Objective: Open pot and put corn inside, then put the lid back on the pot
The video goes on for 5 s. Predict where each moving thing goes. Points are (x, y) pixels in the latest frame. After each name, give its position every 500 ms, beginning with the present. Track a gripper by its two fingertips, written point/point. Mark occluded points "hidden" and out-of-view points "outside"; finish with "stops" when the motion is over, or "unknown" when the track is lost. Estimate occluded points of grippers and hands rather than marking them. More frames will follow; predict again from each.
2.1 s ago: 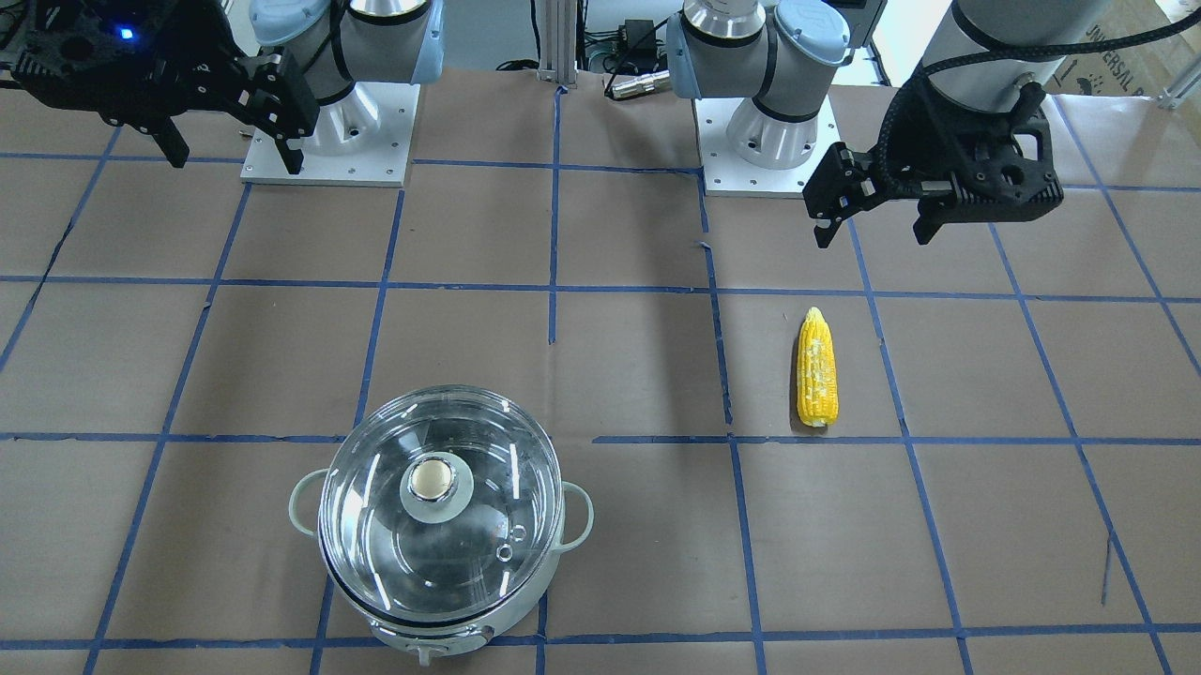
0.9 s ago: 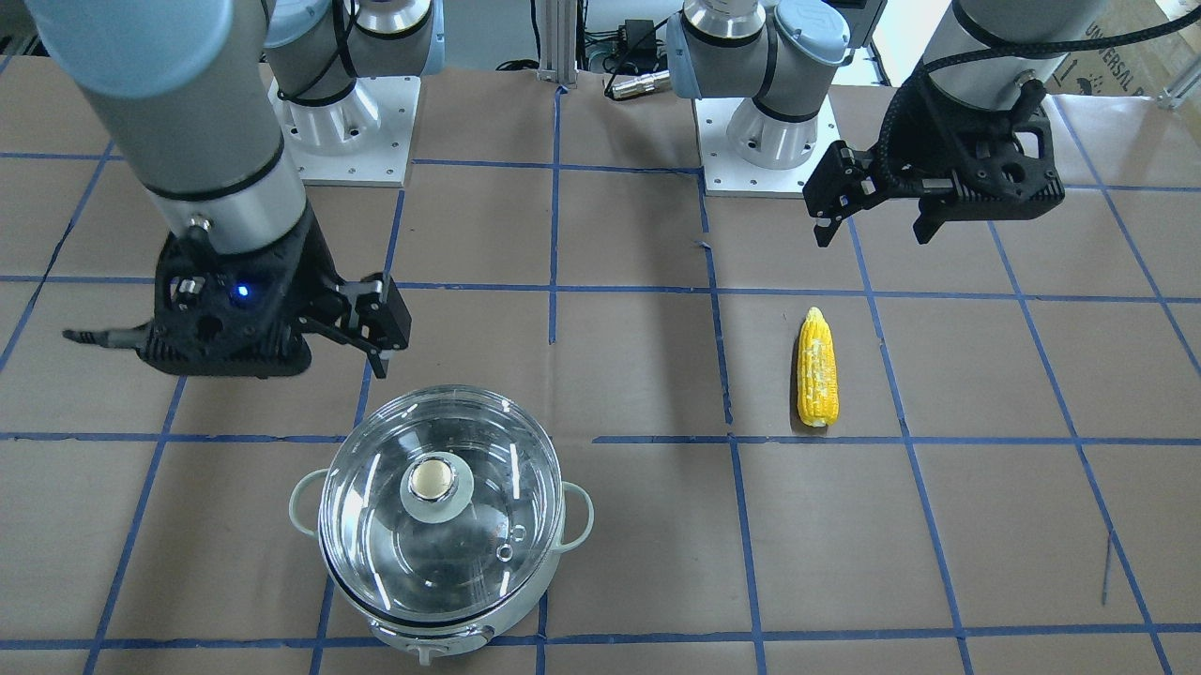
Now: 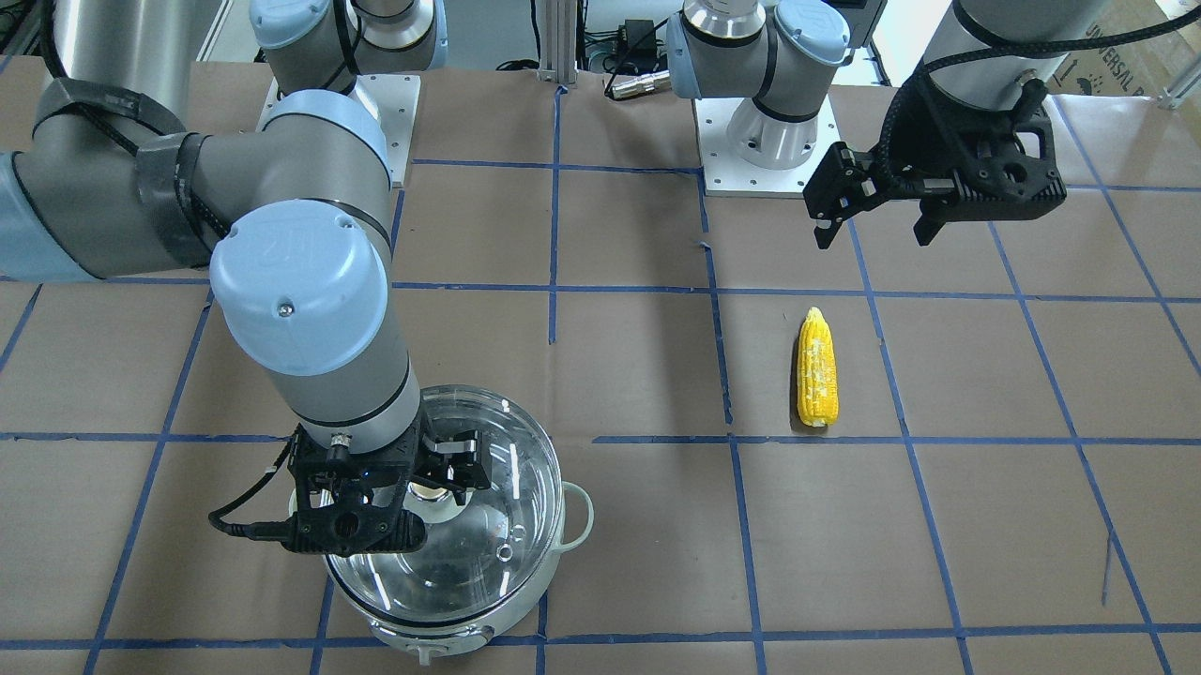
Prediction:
glass pot lid: (441, 502) (441, 502) (441, 502) (441, 502) (441, 502) (424, 499) (388, 491) (351, 483) (321, 409) (295, 297) (268, 186)
robot's left gripper: (914, 240)/(823, 243) (914, 240)/(823, 243) (914, 240)/(823, 243) (914, 240)/(823, 243) (914, 240)/(823, 243) (914, 240)/(823, 243) (914, 240)/(823, 243) (904, 244)/(816, 244) (893, 323)/(820, 317) (857, 359)/(793, 353) (840, 381)/(782, 375)
robot's right gripper: (456, 492)/(363, 494) (474, 490)/(386, 491) (479, 479)/(394, 482) (475, 478)/(398, 481) (470, 475)/(403, 479) (458, 472)/(408, 476) (455, 478)/(406, 481) (406, 461)/(348, 463) (311, 317)/(242, 317) (291, 146)/(219, 144) (290, 113)/(218, 111)

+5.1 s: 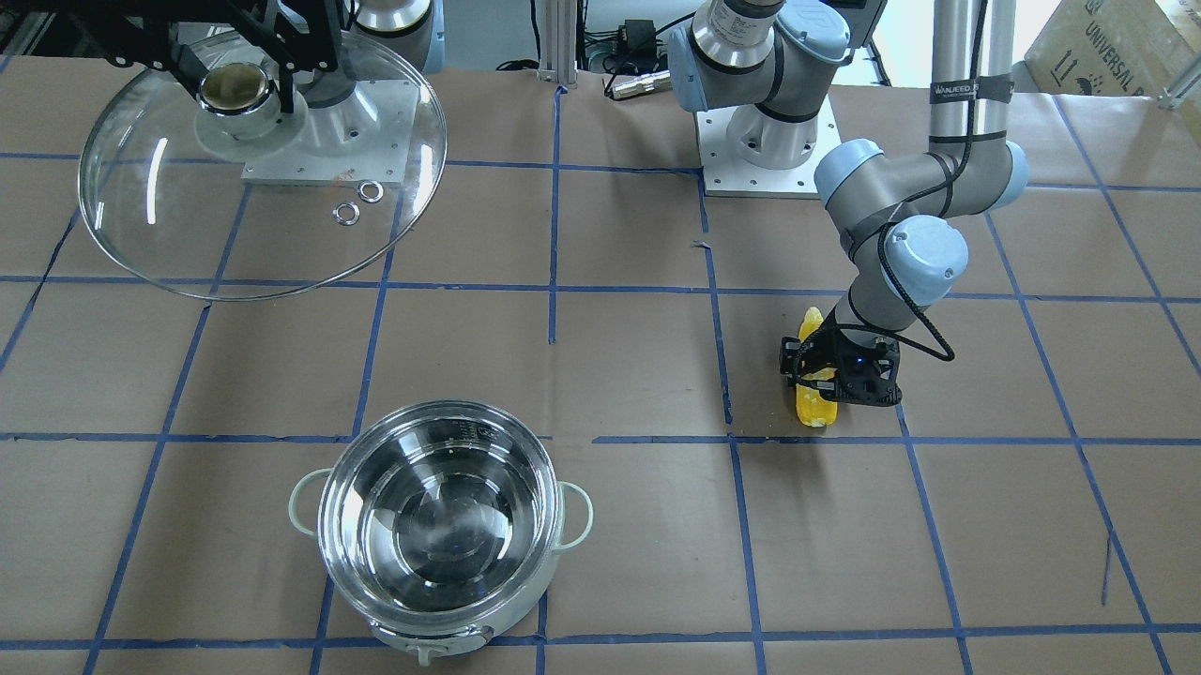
glass pot lid: (263, 163) (261, 188) (259, 213) (265, 219) (272, 218) (272, 220) (272, 222) (281, 241) (328, 324) (373, 406) (399, 453)
yellow corn cob: (816, 369) (797, 389) (778, 409) (666, 456) (524, 512) (491, 523) (453, 530) (414, 526) stops
robot's left gripper: (837, 382)/(785, 377) (827, 388)/(804, 387) (802, 413)/(780, 411) (676, 464)/(651, 461) (547, 507)/(521, 504) (494, 517)/(469, 514) (505, 526)/(440, 521) (557, 521)/(468, 515) (720, 467)/(628, 463) (854, 361)/(763, 363) (869, 272)/(778, 274)
robot's right gripper: (292, 111)/(220, 109) (289, 135)/(223, 133) (274, 178)/(218, 174) (287, 185)/(233, 181) (295, 183)/(241, 180) (295, 185)/(241, 182) (295, 186)/(241, 182) (294, 196)/(240, 192) (343, 282)/(289, 280) (398, 373)/(346, 371) (433, 431)/(383, 431)

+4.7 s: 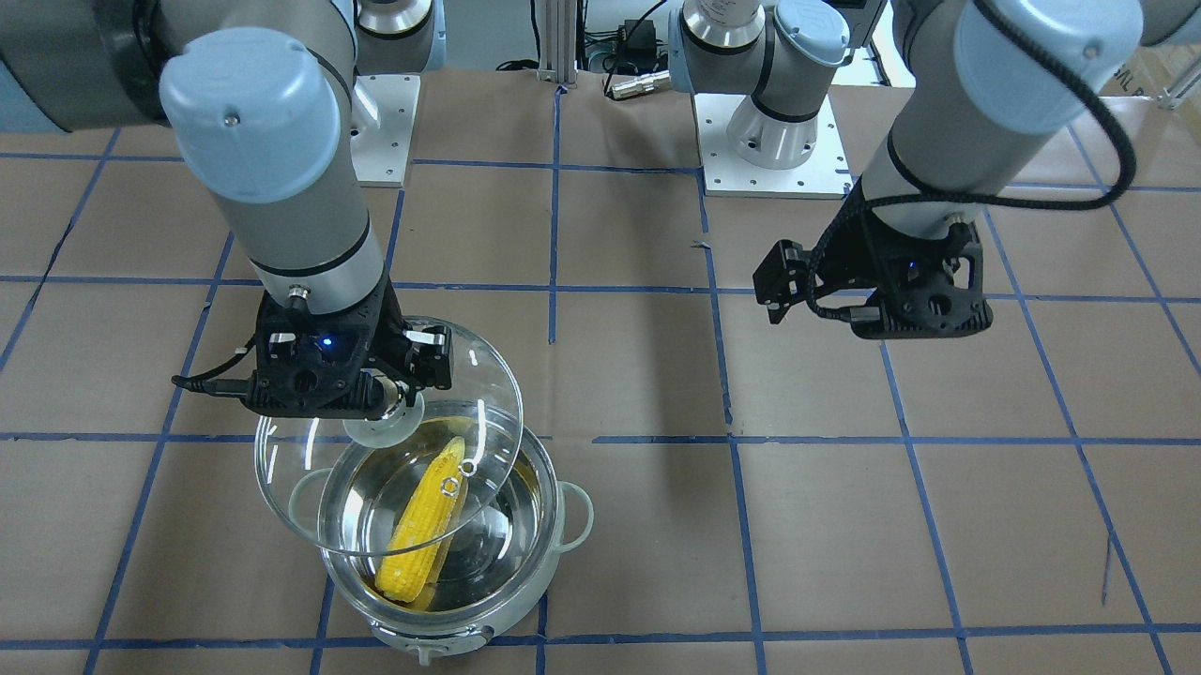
glass pot lid: (388, 435) (405, 463) (422, 491) (435, 513) stops
robot's left gripper: (864, 318)/(774, 321) (868, 254)/(778, 255) (876, 243)/(787, 238) (888, 241)/(797, 236) (892, 238)/(800, 234) (891, 239)/(799, 234) (889, 239)/(797, 234) (888, 238)/(797, 233) (888, 237)/(797, 232) (891, 236)/(799, 231) (896, 231)/(803, 227)
robot's right gripper: (410, 396)/(358, 395) (445, 446)/(396, 447) (454, 472)/(407, 473) (455, 481)/(408, 483) (456, 479)/(409, 481) (454, 478)/(407, 480) (457, 477)/(396, 480) (461, 471)/(367, 476) (373, 339)/(266, 339) (331, 196)/(227, 191) (304, 181)/(206, 174)

